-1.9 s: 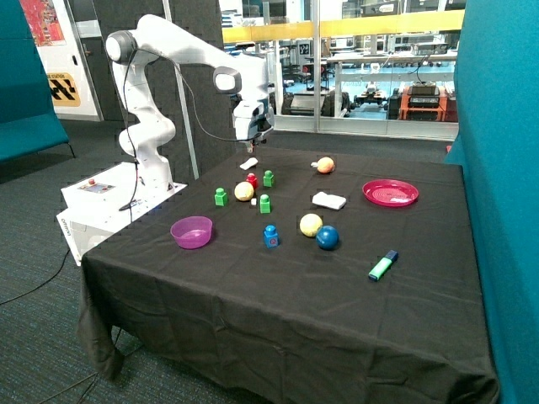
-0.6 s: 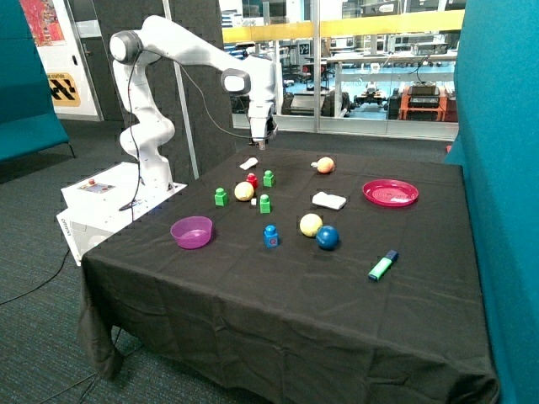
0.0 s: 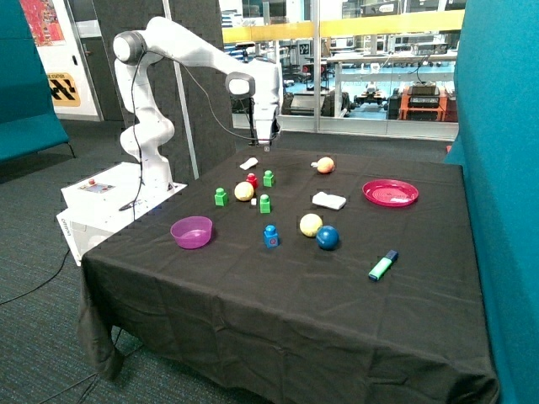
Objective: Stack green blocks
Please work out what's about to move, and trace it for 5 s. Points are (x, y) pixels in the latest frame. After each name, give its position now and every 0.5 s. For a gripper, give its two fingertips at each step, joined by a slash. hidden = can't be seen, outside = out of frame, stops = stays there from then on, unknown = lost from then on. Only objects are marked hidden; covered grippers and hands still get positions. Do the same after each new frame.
gripper: (269, 151)/(271, 147) (270, 152)/(272, 148) (272, 153)/(273, 149) (271, 155)/(272, 150) (268, 160)/(269, 154) (265, 164)/(266, 158) (264, 165)/(265, 160) (266, 166)/(266, 162) (267, 169)/(268, 164) (267, 172)/(268, 167) (267, 173)/(268, 169)

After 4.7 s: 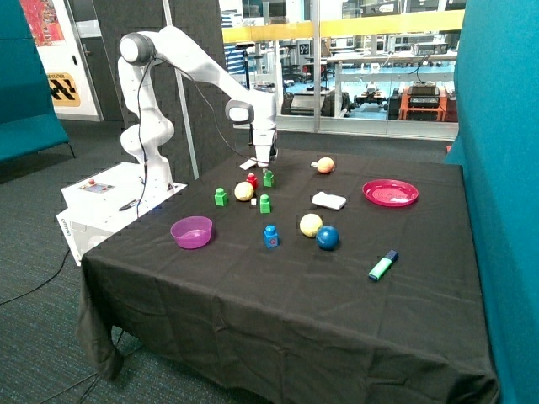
green block: (269, 178) (269, 178) (269, 178) (269, 178) (268, 179) (268, 179) (268, 178) (269, 167) (268, 161) (266, 162) (264, 167)
gripper: (267, 173)/(268, 168) (267, 174)/(268, 169) (268, 174)/(269, 170) (268, 175)/(269, 171) (269, 176)/(270, 172) (269, 176)/(270, 174) (269, 175)/(270, 172) (270, 163)/(271, 160) (269, 156)/(270, 153) (266, 156)/(267, 154) (263, 161)/(265, 159)

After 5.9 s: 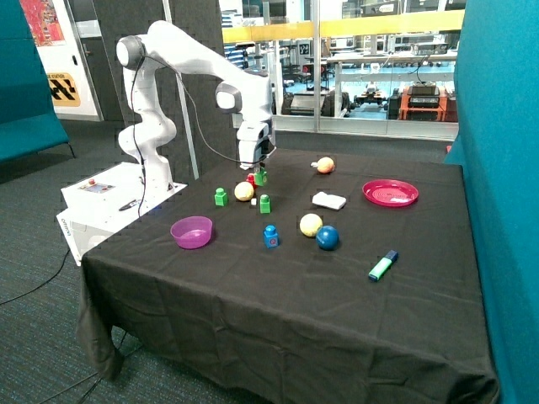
green block: (260, 178) (259, 182) (261, 184) (262, 185) (264, 187) (264, 188) (264, 189) (264, 189) (262, 190) stops
gripper: (259, 172)/(262, 169) (257, 177)/(260, 174) (260, 179)/(263, 176) (261, 180)/(263, 177) (262, 182)/(264, 179) (263, 184)/(266, 180) (263, 184)/(266, 181) (263, 185)/(266, 182) stops

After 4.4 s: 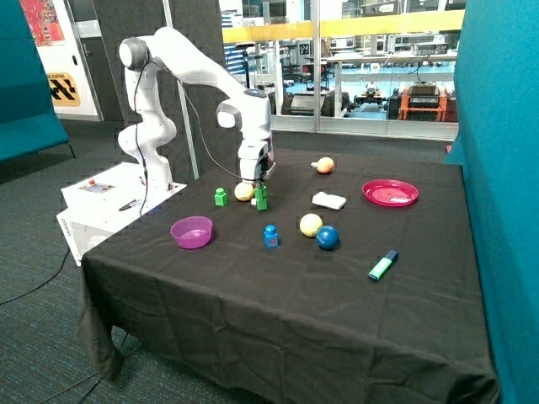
gripper: (259, 187)/(261, 184) (259, 186)/(262, 183) (259, 184)/(262, 181) (258, 184)/(261, 180) (256, 179)/(259, 175) (252, 175)/(255, 171) (250, 172)/(253, 168) (247, 170)/(250, 164) (242, 170)/(247, 161) (234, 171)/(238, 164) (226, 174)/(230, 167)

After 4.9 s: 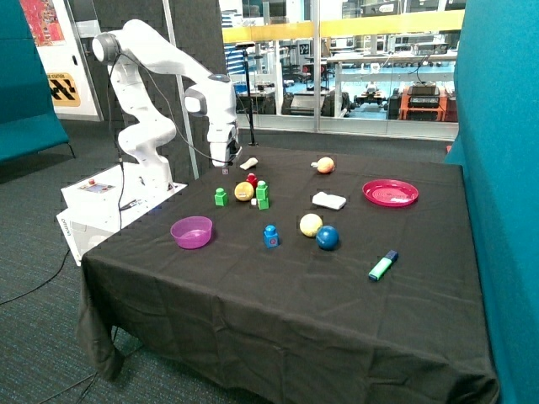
gripper: (227, 173)/(231, 167) (225, 176)/(229, 171) (225, 179)/(228, 174) (218, 183)/(222, 178) (217, 185)/(221, 180) (218, 187)/(221, 182) (217, 189)/(220, 184) stops

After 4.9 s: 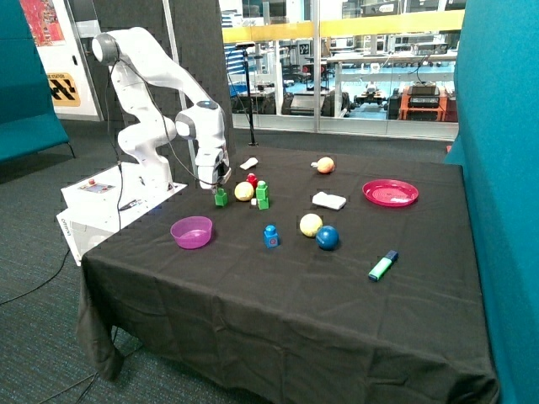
green block: (221, 198) (221, 198) (221, 198) (221, 198) (221, 198) (221, 198) (221, 197) (224, 194) (227, 191) (230, 186) (233, 179)
gripper: (217, 193)/(220, 188) (217, 193)/(220, 188) (218, 193)/(221, 188) (219, 194)/(222, 189) (219, 193)/(222, 189) (219, 194)/(222, 190) (219, 194)/(222, 190) (222, 193)/(224, 190) (226, 188)/(228, 185) (229, 182)/(231, 179) (232, 175)/(234, 172)

